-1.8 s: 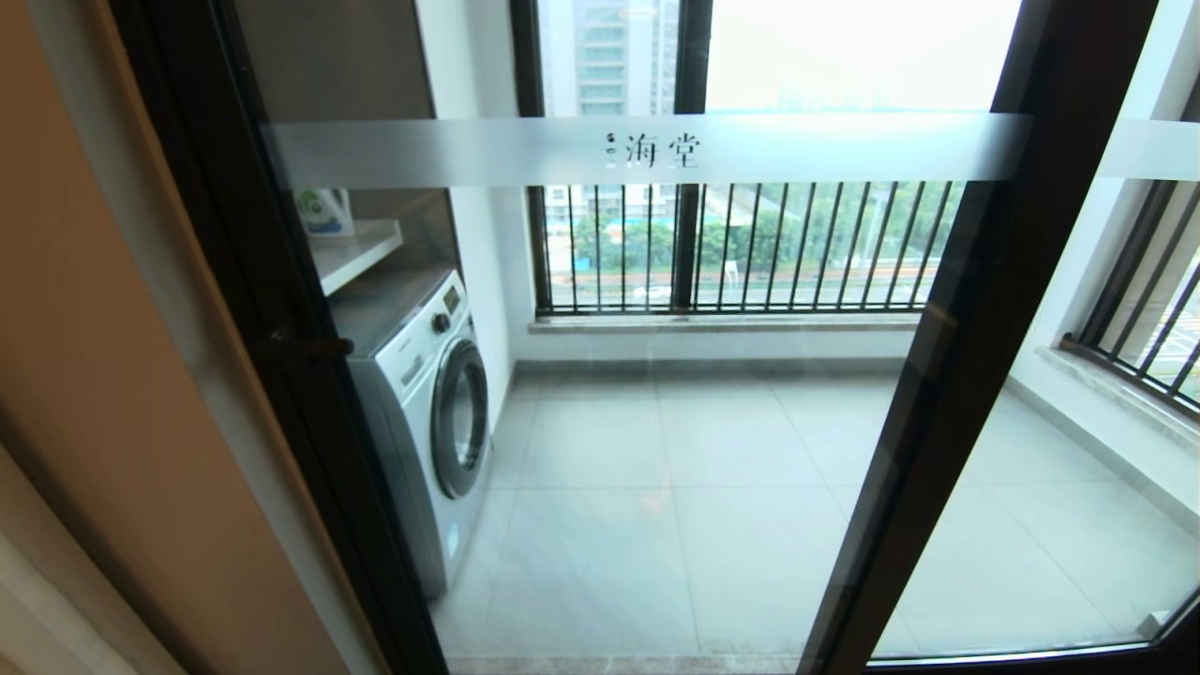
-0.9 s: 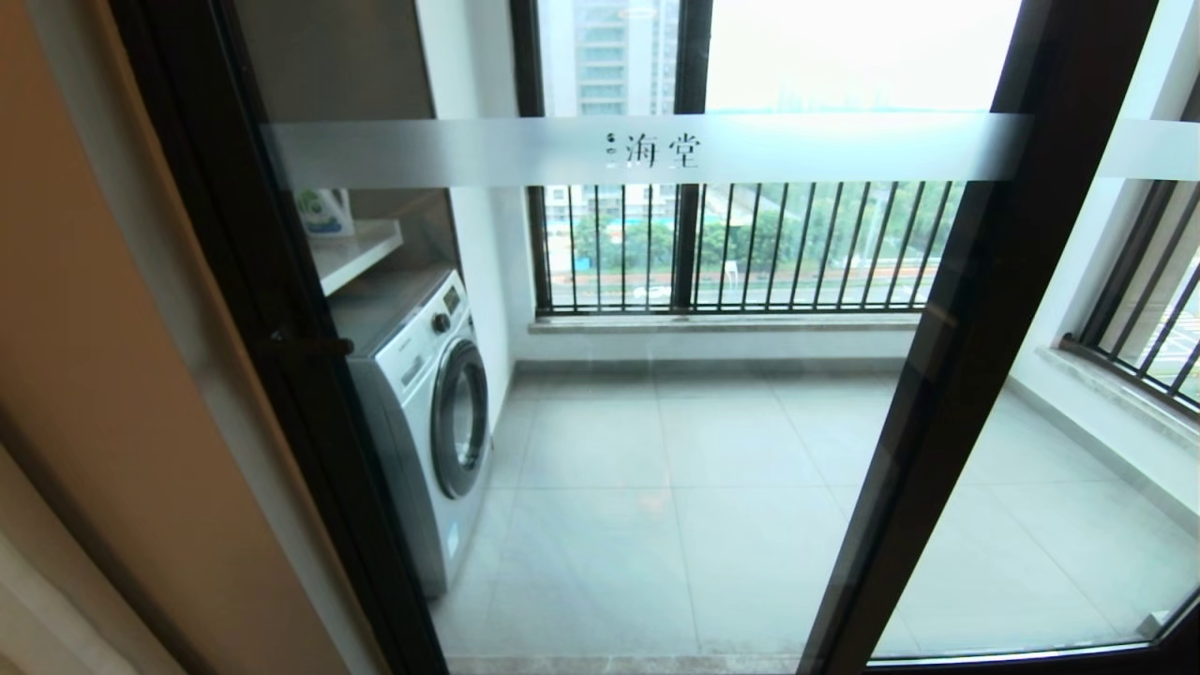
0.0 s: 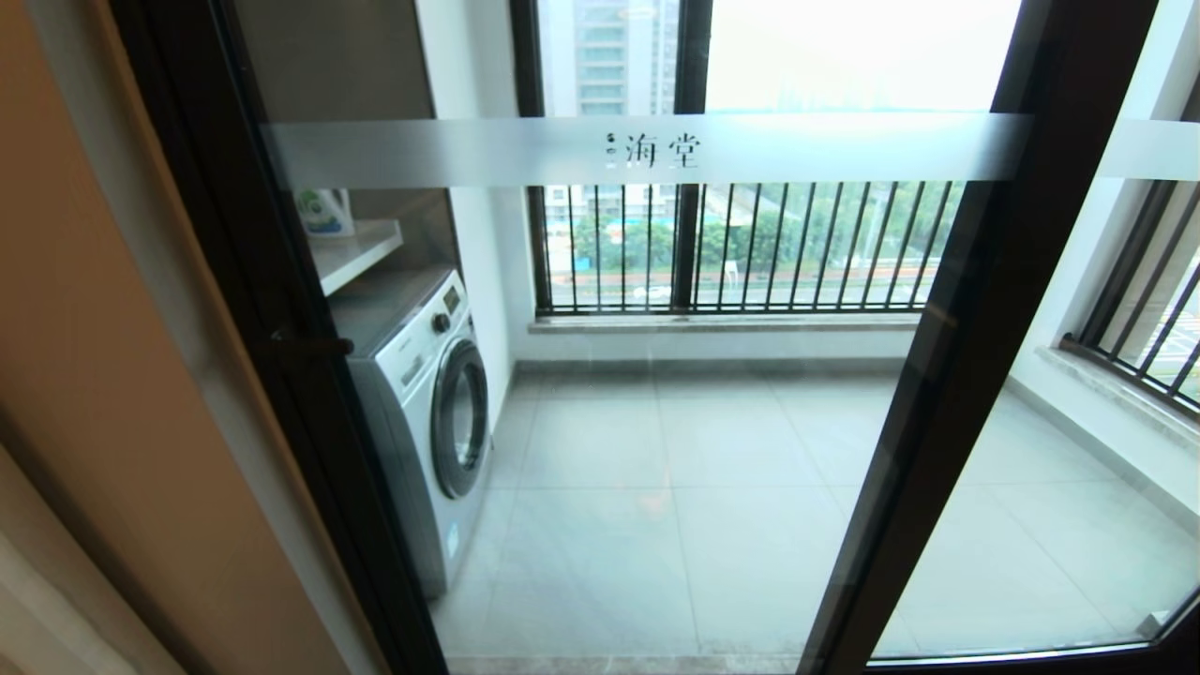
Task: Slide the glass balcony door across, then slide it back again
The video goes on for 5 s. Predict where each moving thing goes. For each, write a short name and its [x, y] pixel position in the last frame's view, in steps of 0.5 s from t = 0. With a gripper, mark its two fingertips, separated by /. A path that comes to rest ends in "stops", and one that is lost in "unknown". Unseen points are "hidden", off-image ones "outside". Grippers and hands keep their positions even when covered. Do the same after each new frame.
robot's left gripper: outside outside [53, 454]/[58, 454] [219, 280]/[223, 280] [309, 276]/[312, 276] [334, 312]/[337, 312] [334, 319]/[336, 319] [338, 315]/[341, 315] [343, 345]/[346, 345] [337, 362]/[339, 362] [313, 365]/[316, 365]

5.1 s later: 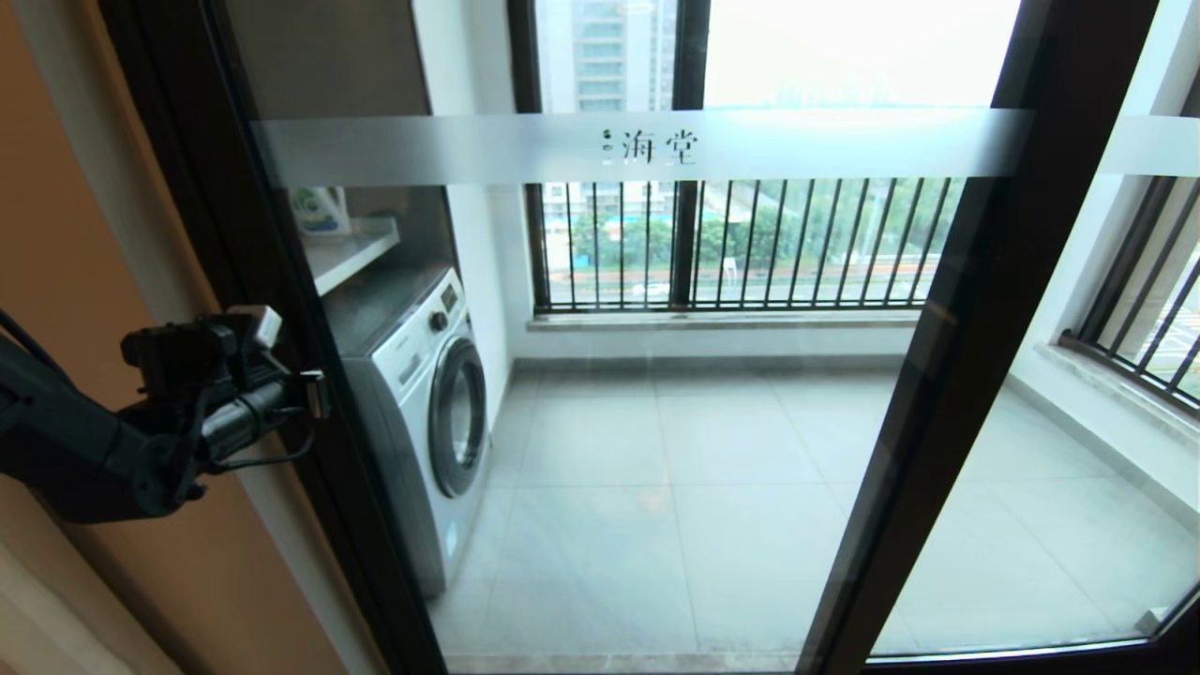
robot's left gripper: [312, 368]/[314, 368] [297, 374]/[300, 374] [290, 381]/[293, 381] [283, 390]/[286, 390] [280, 385]/[282, 385] [301, 357]/[304, 357] [246, 343]/[249, 343] [238, 351]/[240, 351] [251, 356]/[254, 356] [260, 348]/[262, 348] [279, 337]/[281, 337]

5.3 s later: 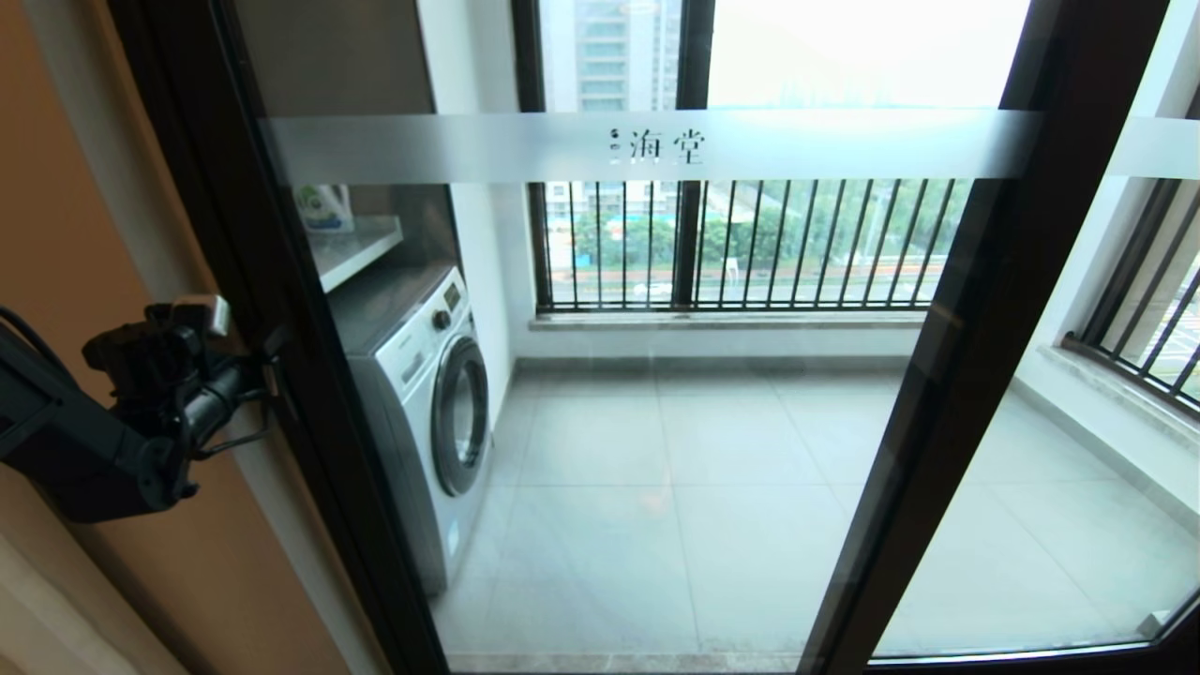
black-framed sliding glass door: [641, 315] [644, 315] [646, 315] [646, 315] [647, 315] [647, 315] [647, 315] [647, 315] [647, 315] [647, 315] [667, 316]
robot's left gripper: [286, 336]/[289, 336] [306, 340]/[309, 340] [316, 342]/[318, 342] stops

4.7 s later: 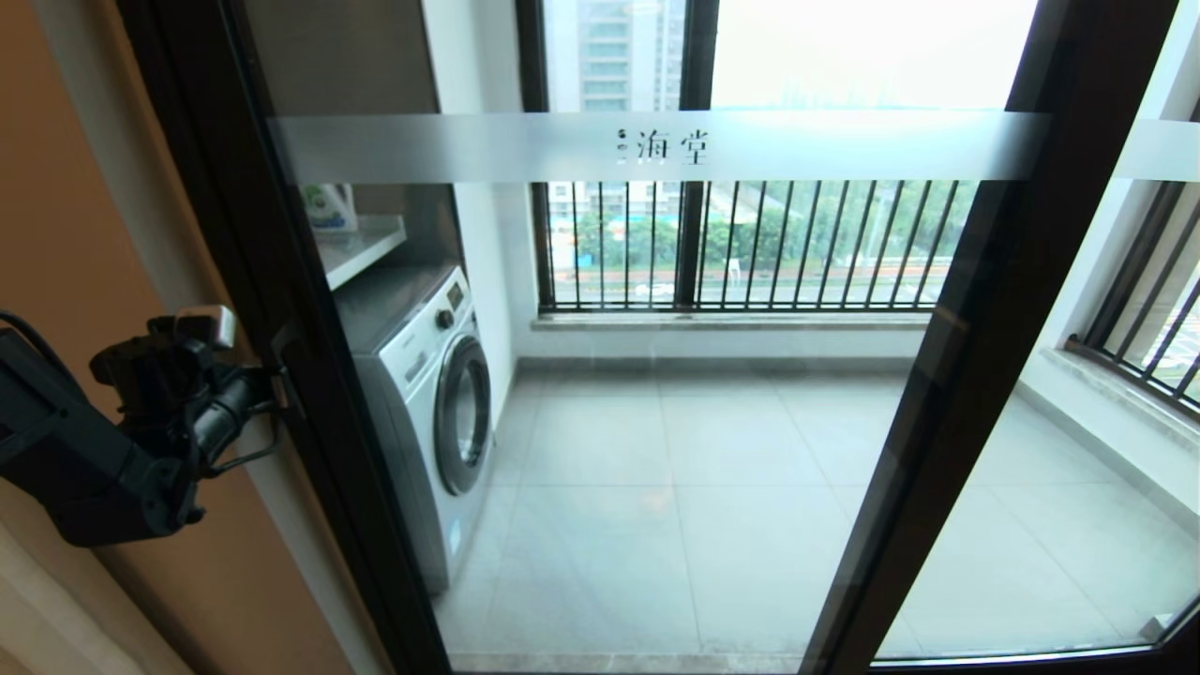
black-framed sliding glass door: [647, 315] [685, 316] [735, 317] [807, 323] [868, 328] [909, 332] [937, 335] [950, 337] stops
robot's left gripper: [316, 347]/[319, 347] [328, 348]/[331, 348] [400, 345]/[403, 345] [442, 331]/[445, 331] [475, 334]/[477, 334] [460, 325]/[463, 325] [412, 304]/[415, 305] [227, 268]/[232, 269] outside outside outside

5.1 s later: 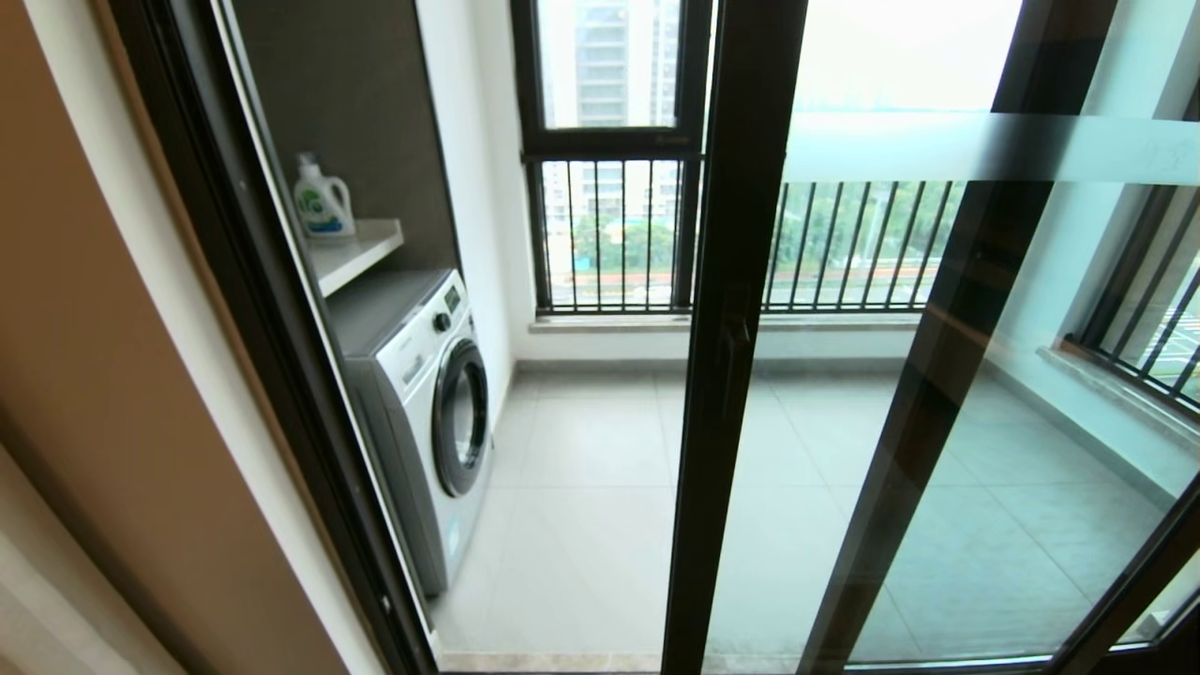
robot's right gripper: outside outside outside [1194, 421]/[1197, 420] [828, 338]/[831, 337] [718, 356]/[720, 355] [724, 352]/[726, 352] [728, 355]/[731, 355] [752, 358]/[755, 358] [764, 358]/[766, 358] [717, 339]/[719, 339]

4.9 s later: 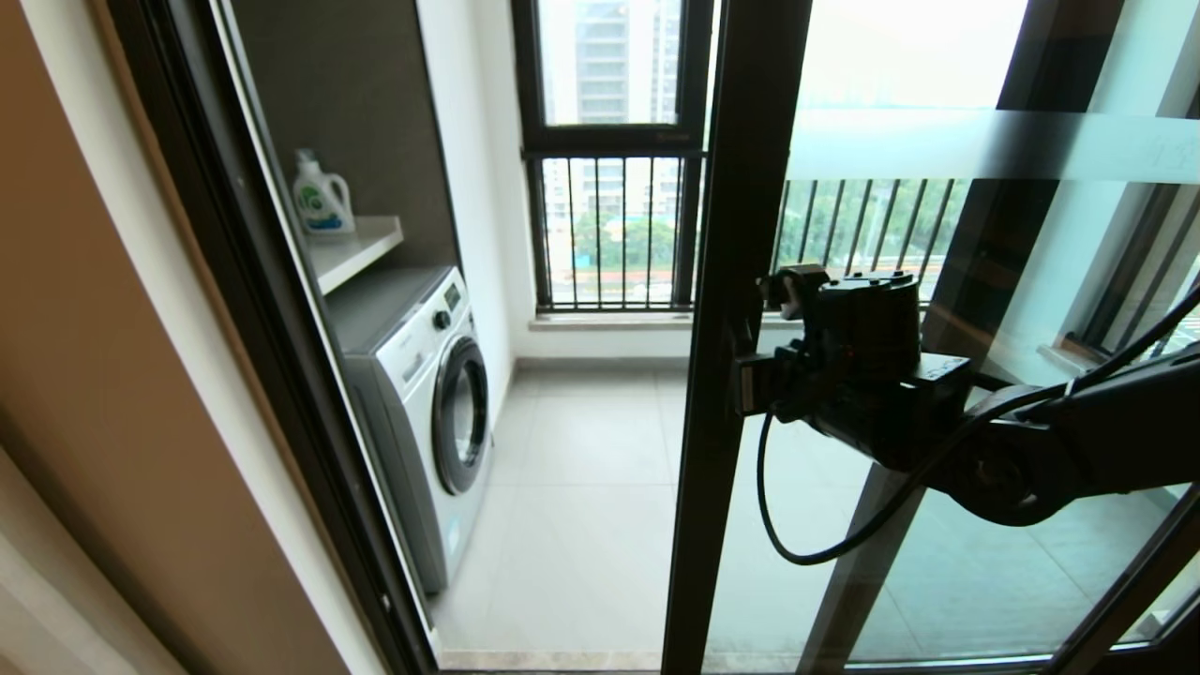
black-framed sliding glass door: [951, 337] [951, 337] [951, 337] [955, 339] [973, 344] [999, 351] [1024, 358] [1036, 362] [1043, 364] [1054, 368] [1068, 372]
robot's right gripper: [725, 343]/[727, 342] [692, 332]/[694, 331] [689, 331]/[692, 331] [714, 335]/[717, 335] [749, 328]/[752, 328] [798, 325]/[800, 324] [837, 327]/[839, 327] [835, 321]/[837, 321] [865, 319]/[868, 319] [902, 323]/[904, 323] [914, 326]/[916, 326]

